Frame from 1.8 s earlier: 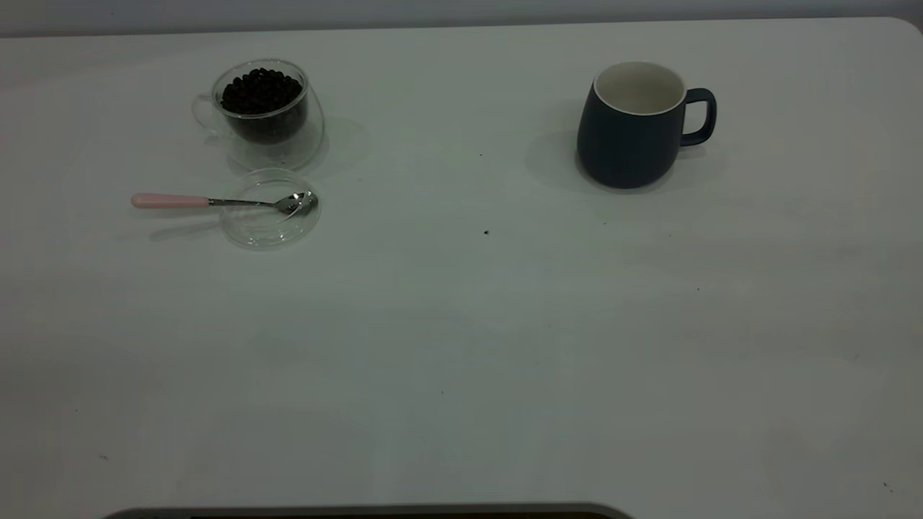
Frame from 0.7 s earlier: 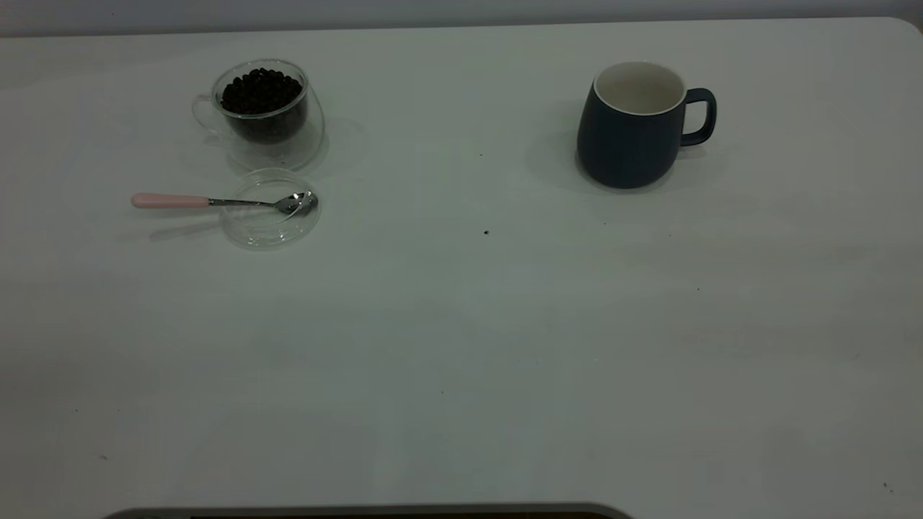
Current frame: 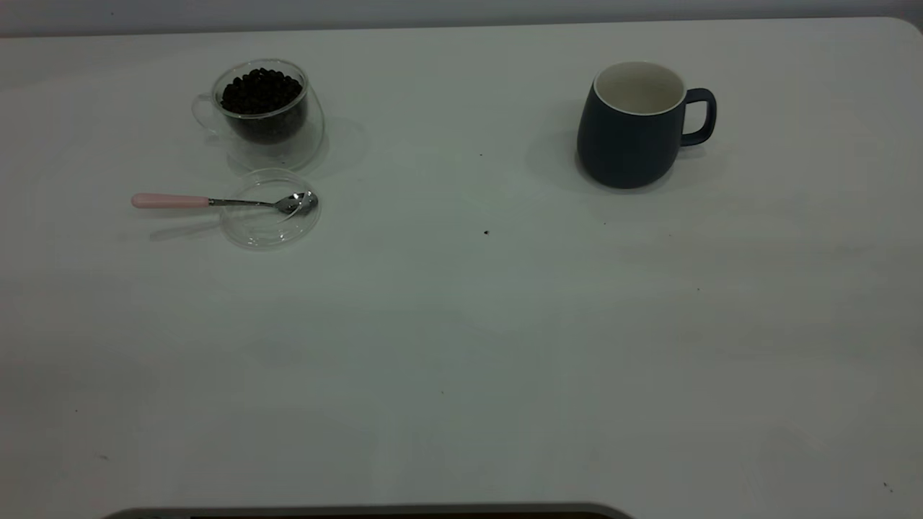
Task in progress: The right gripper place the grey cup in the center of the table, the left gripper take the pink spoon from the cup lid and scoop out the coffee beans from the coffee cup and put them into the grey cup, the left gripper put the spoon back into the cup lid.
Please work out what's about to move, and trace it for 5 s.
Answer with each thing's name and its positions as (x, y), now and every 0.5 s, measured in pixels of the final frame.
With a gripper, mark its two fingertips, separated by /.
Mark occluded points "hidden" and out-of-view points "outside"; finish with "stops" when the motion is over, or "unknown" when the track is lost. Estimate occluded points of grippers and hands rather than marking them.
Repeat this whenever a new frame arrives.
dark grey mug: (640, 125) (640, 125) (640, 125) (640, 125) (640, 125) (640, 125) (627, 127) (584, 133) (541, 139) (500, 145) (480, 150)
robot's right gripper: outside outside outside (822, 81)/(865, 48) (798, 145)/(808, 100) (758, 137)/(758, 88) (725, 134)/(723, 84) (674, 141)/(670, 90) (605, 152)/(600, 100) (543, 172)/(536, 119) (554, 185)/(553, 133)

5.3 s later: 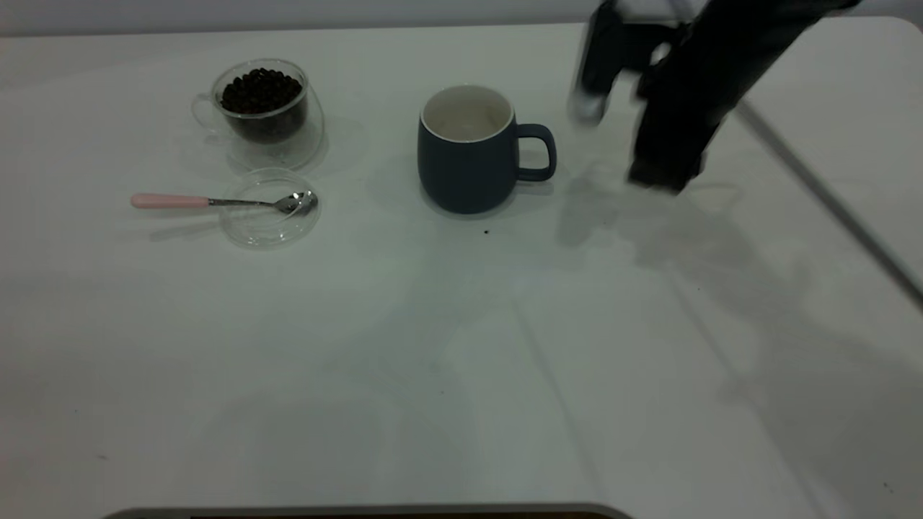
robot's right gripper: (643, 174)/(653, 127) (848, 9)/(897, 11) outside outside outside outside outside outside stops

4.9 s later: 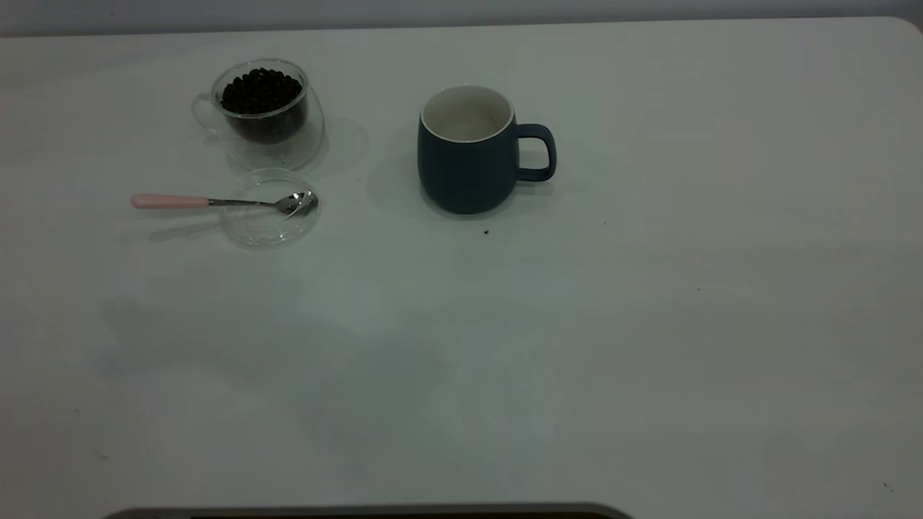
pink-handled spoon: (225, 203) (225, 203) (225, 203) (225, 203) (225, 203) (225, 203) (225, 203) (228, 196) (222, 176) (204, 67) (190, 57)
robot's left gripper: outside outside (36, 167)/(63, 136) (96, 195)/(121, 166) (135, 196)/(162, 173) (160, 214)/(187, 189) (172, 211)/(197, 188) (176, 208)/(194, 192) (182, 179)/(187, 172) (155, 64)/(158, 56) (142, 43)/(147, 35)

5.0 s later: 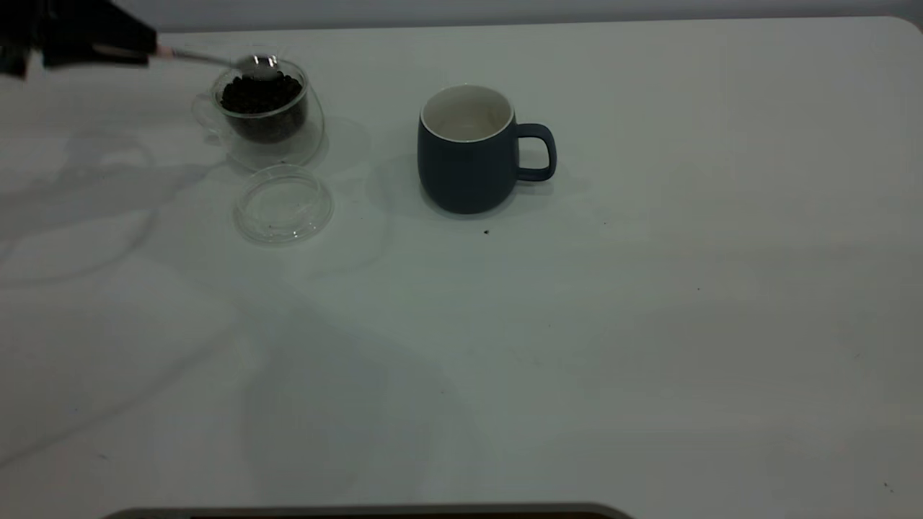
pink-handled spoon: (189, 58) (203, 96) (202, 84) (194, 75) (186, 67) (257, 58) (344, 58) (380, 73) (408, 85) (401, 84) (361, 65)
small portion of coffee beans: (264, 94) (268, 98) (270, 87) (268, 76) (266, 65) (338, 56) (424, 58) (456, 73) (482, 90) (475, 120) hidden
robot's left gripper: (146, 52)/(150, 45) (163, 95)/(168, 87) (164, 82)/(168, 73) (121, 70)/(122, 59) (125, 69)/(125, 57) (213, 56)/(213, 45) (324, 72)/(326, 61) (371, 83)/(375, 75) (370, 83)/(374, 78) (358, 83)/(362, 80) (328, 52)/(331, 50)

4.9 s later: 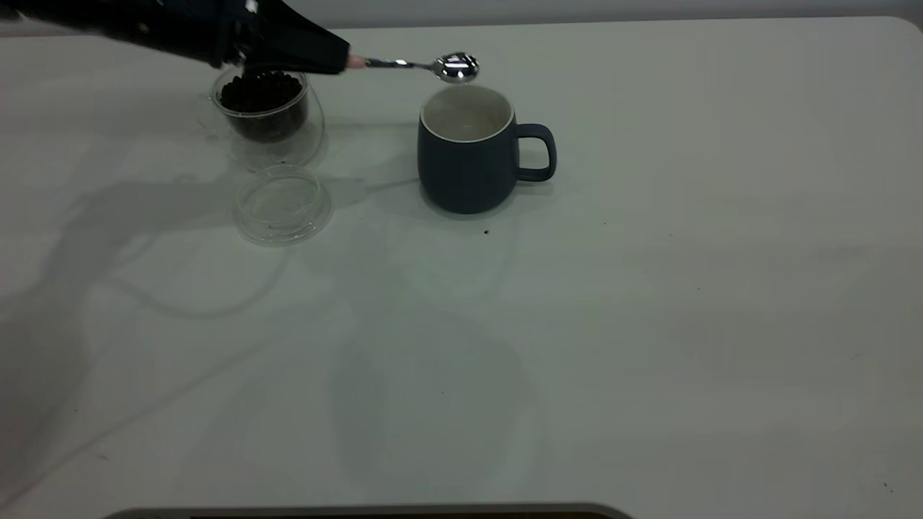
pink-handled spoon: (384, 63) (241, 74) (186, 107) (198, 157) (211, 192) (225, 198) (236, 203) stops
robot's left gripper: (339, 59)/(342, 57) (252, 34)/(253, 28) (64, 121)/(66, 112) (125, 178)/(128, 170) (175, 201)/(178, 193) (195, 200)/(198, 192) (188, 212)/(202, 180) (122, 195)/(138, 157) outside outside outside

